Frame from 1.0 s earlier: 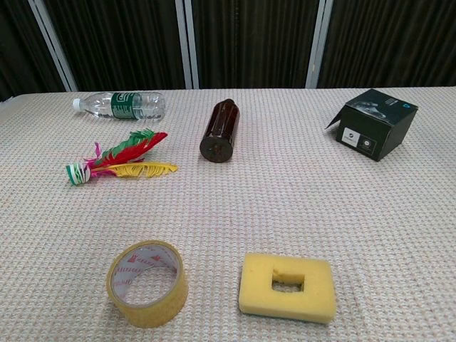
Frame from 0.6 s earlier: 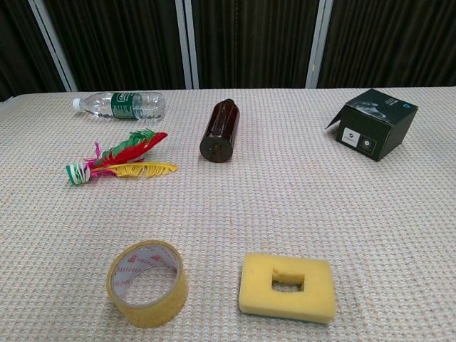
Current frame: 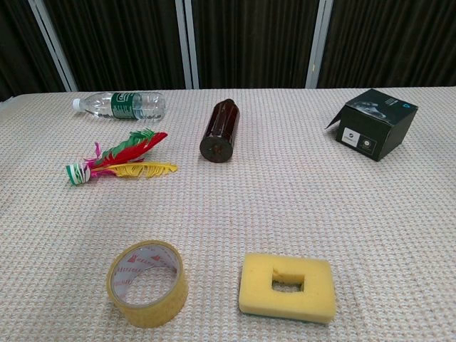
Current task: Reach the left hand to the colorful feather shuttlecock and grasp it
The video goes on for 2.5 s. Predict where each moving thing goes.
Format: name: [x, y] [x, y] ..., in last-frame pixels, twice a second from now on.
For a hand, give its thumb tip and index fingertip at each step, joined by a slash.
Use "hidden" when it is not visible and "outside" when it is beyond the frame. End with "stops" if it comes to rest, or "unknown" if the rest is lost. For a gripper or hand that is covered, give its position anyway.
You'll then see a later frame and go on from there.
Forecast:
colorful feather shuttlecock: [120, 159] [120, 159] [120, 159] [120, 159] [118, 157] [87, 146]
left robot hand: outside [62, 152]/[66, 132] [106, 157]/[110, 137] [148, 164]/[149, 140] [148, 149]/[146, 135] [103, 128]/[100, 123]

